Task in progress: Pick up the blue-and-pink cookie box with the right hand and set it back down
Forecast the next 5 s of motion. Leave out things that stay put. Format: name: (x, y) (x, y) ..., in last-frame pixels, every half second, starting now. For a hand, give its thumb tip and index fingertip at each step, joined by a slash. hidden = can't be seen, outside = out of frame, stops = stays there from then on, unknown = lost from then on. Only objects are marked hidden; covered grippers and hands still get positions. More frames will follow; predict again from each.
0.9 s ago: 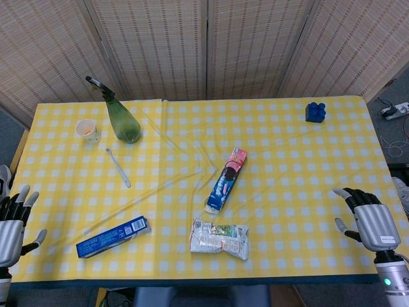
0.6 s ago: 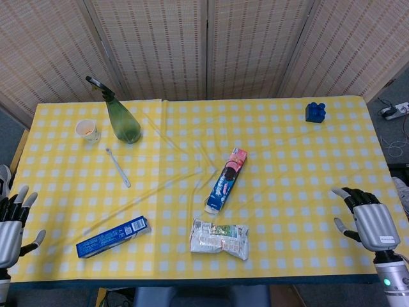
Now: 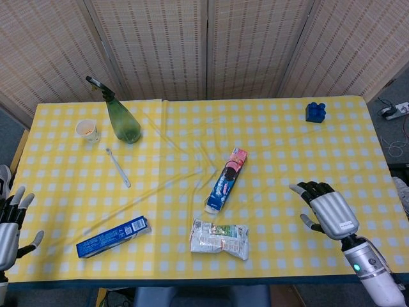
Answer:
blue-and-pink cookie box: (226, 180) (226, 180) (226, 180) (226, 180) (221, 177) (219, 176) (219, 176) (225, 178) (229, 175) (233, 165) (242, 153)
left robot hand: (42, 232)/(33, 194) (39, 234)/(27, 197) (36, 238)/(23, 200) (35, 238)/(23, 201) (35, 238)/(23, 201) (36, 239)/(24, 202) (35, 241)/(23, 204) (35, 242)/(23, 205) (36, 241)/(25, 204) stops
right robot hand: (302, 216)/(290, 186) (260, 217)/(237, 186) (243, 205)/(218, 175) (229, 200)/(205, 171) (218, 194)/(194, 164) (227, 181)/(209, 152) (232, 177)/(219, 155) (242, 179)/(231, 159) (249, 175)/(238, 156) (251, 161)/(235, 144) (257, 145)/(234, 136)

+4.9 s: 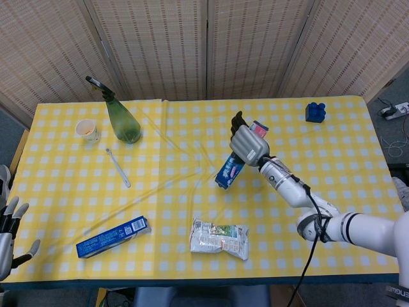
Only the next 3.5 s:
blue-and-pink cookie box: (242, 154) (244, 148) (246, 145) (248, 137) (247, 126) (226, 147) (216, 180) (223, 195)
small blue cookie packet: hidden hidden hidden (239, 162) (240, 155) hidden (241, 150) (241, 150)
left robot hand: (39, 240)/(27, 204) (40, 240)/(29, 204) (41, 240)/(30, 204) (41, 240)/(30, 204) (42, 239)/(32, 203) (43, 239)/(33, 202) (45, 238)/(36, 202) (50, 237)/(42, 200)
right robot hand: (257, 146)/(234, 137) (258, 141)/(234, 132) (261, 137)/(236, 129) (264, 129)/(238, 122) (258, 128)/(237, 112) (242, 152)/(227, 129) (237, 183)/(225, 160) (252, 197)/(241, 167)

